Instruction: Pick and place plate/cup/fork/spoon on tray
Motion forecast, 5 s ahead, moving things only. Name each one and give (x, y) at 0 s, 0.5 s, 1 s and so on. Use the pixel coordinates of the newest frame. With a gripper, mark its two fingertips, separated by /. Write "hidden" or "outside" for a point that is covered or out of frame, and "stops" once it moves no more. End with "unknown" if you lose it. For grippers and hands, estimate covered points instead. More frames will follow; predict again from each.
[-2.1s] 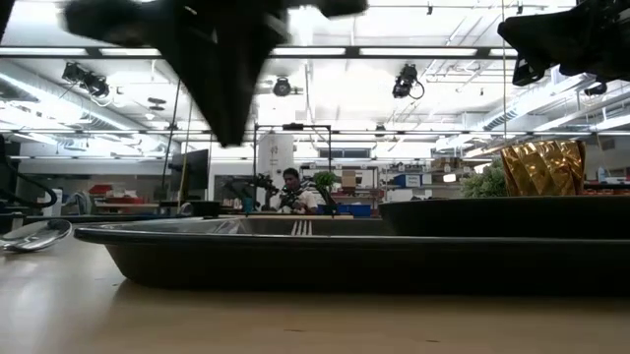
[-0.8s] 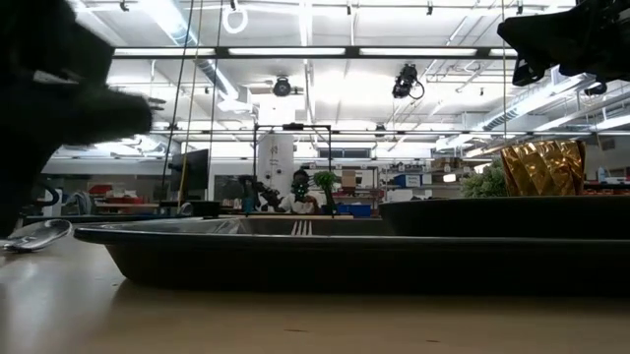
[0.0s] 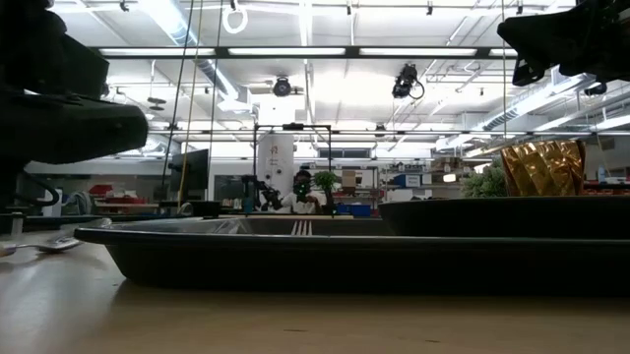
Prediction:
metal spoon with wooden handle: (30, 246) (44, 249) (44, 249) (46, 250) (55, 239) (93, 223) (158, 225) (223, 228) (263, 230) stops
robot's left gripper: outside (33, 192)/(33, 192) (19, 216)/(58, 223) (4, 255)/(41, 261) (24, 258)/(36, 259) (69, 179)/(80, 180) (224, 163)/(232, 163) (273, 185)/(281, 184) (276, 230)/(308, 228) (265, 237)/(301, 237) (255, 233)/(283, 238)

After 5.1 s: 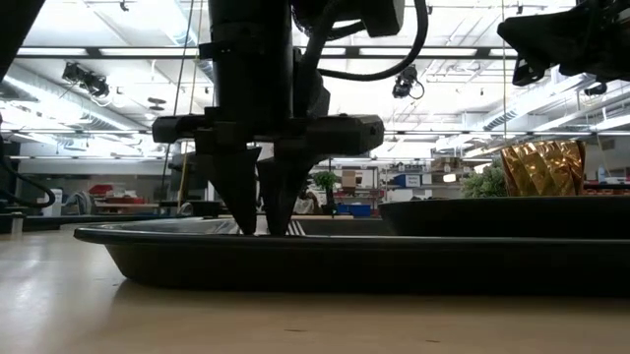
robot's left gripper: (256, 232)/(283, 237) (302, 208)/(329, 209) (306, 222)/(333, 224) (305, 242)/(332, 244) (302, 247)/(329, 246) (306, 242)/(337, 240) (251, 192)/(272, 198) (238, 225)/(253, 236) (244, 220)/(258, 232) (249, 198)/(263, 208) (356, 108)/(364, 120)

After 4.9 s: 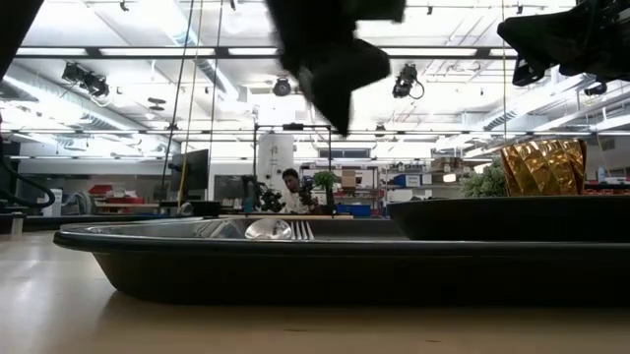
robot's left gripper: (336, 126)/(345, 136) (378, 132)/(379, 145) (307, 139)/(302, 147) (269, 19)/(263, 21) (195, 12)/(182, 6) (182, 45)/(167, 37) (196, 71)/(192, 68) (185, 73)/(184, 73) (178, 81)/(177, 80) (173, 82)/(172, 82) (152, 73)/(152, 73)
robot's right gripper: (500, 29)/(496, 31) (500, 29)/(496, 31) (500, 29)/(496, 31) (500, 28)/(497, 31) (500, 29)/(496, 31) (500, 29)/(496, 31) (494, 86)/(491, 87) (500, 115)/(496, 115) (500, 106)/(496, 106) (508, 48)/(505, 50) (510, 56)/(507, 58)

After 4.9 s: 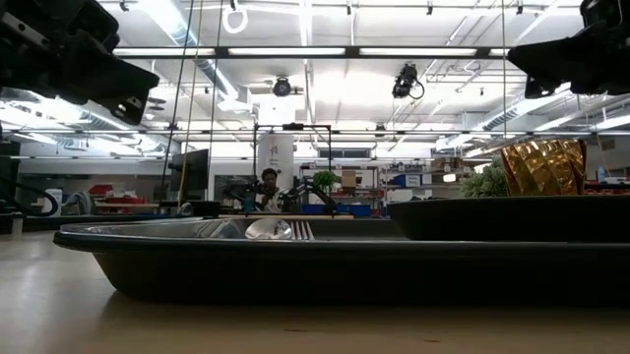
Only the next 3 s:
robot's left gripper: (159, 74)/(158, 74) (133, 55)/(133, 55) (122, 63)/(120, 62) stops

